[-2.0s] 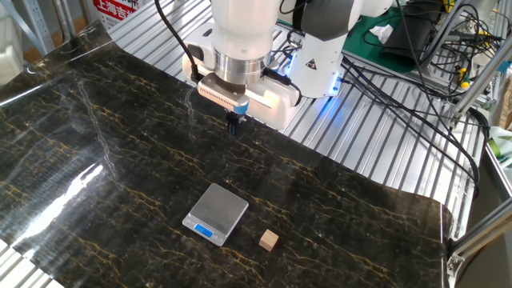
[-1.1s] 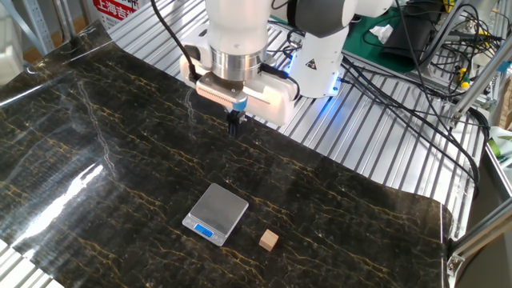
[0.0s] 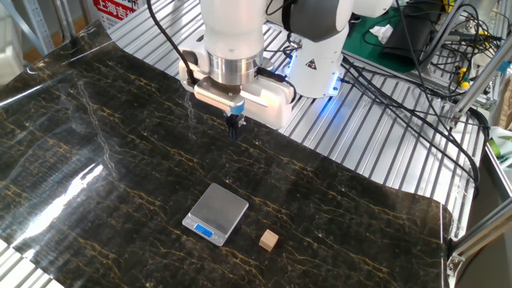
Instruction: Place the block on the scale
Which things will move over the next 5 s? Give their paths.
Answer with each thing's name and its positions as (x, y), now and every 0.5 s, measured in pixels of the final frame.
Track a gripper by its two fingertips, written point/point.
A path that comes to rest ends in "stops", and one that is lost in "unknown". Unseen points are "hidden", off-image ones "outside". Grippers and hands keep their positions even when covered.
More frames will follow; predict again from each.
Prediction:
gripper: (235, 137)/(235, 137) (235, 138)/(235, 138) (234, 140)/(234, 140) (235, 140)/(235, 140) (236, 139)/(236, 139) (229, 141)/(229, 141) (218, 142)/(218, 142) (213, 144)/(213, 144) stops

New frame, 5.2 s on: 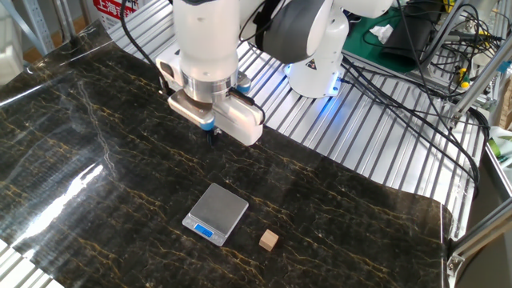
gripper: (212, 142)/(212, 142) (213, 141)/(213, 141) (213, 140)/(213, 140) (216, 146)/(216, 146) (226, 158)/(226, 158) (243, 175)/(243, 175) (246, 183)/(246, 183) (247, 182)/(247, 182) (250, 184)/(250, 184) (271, 199)/(271, 199) (277, 206)/(277, 206)

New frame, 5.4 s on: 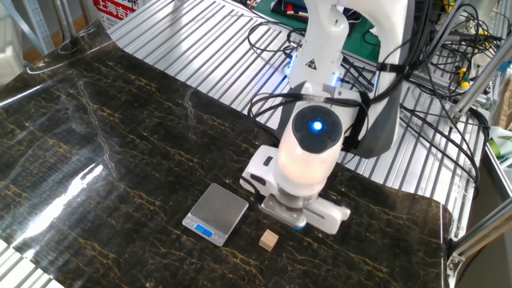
gripper: (282, 218)/(282, 218) (280, 224)/(280, 224) (280, 224)/(280, 224) (280, 224)/(280, 224) (280, 224)/(280, 224) (280, 224)/(280, 224) (263, 214)/(297, 234) (263, 213)/(295, 235) (264, 212)/(296, 233) (262, 217)/(295, 237) (260, 222)/(293, 242)

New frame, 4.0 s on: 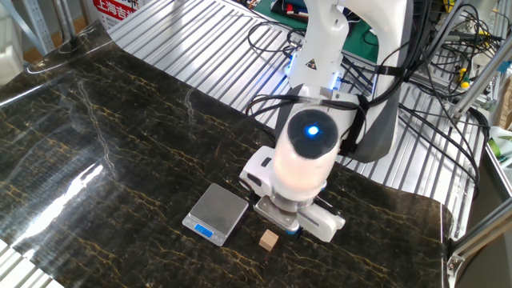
gripper: (264, 212)/(296, 234) (262, 216)/(295, 237) (260, 221)/(293, 241) (257, 227)/(290, 248) (256, 231)/(287, 252) stops

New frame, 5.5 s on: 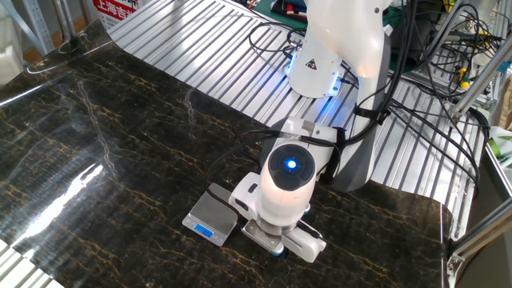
gripper: (253, 232)/(284, 253) (253, 232)/(284, 253) (253, 232)/(284, 253) (253, 232)/(284, 253) (253, 232)/(284, 253) (254, 233)/(283, 252) (264, 239)/(274, 246) (265, 238)/(274, 244) (262, 233)/(272, 239) (248, 225)/(258, 231) (227, 221)/(237, 226)

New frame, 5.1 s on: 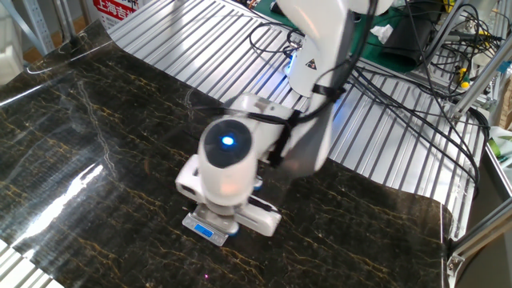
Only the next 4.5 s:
gripper: (223, 220)/(234, 225) (218, 217)/(228, 222) (220, 210)/(230, 215) (217, 209)/(227, 214) (215, 206)/(224, 211) (218, 205)/(228, 210) (215, 207)/(225, 212) stops

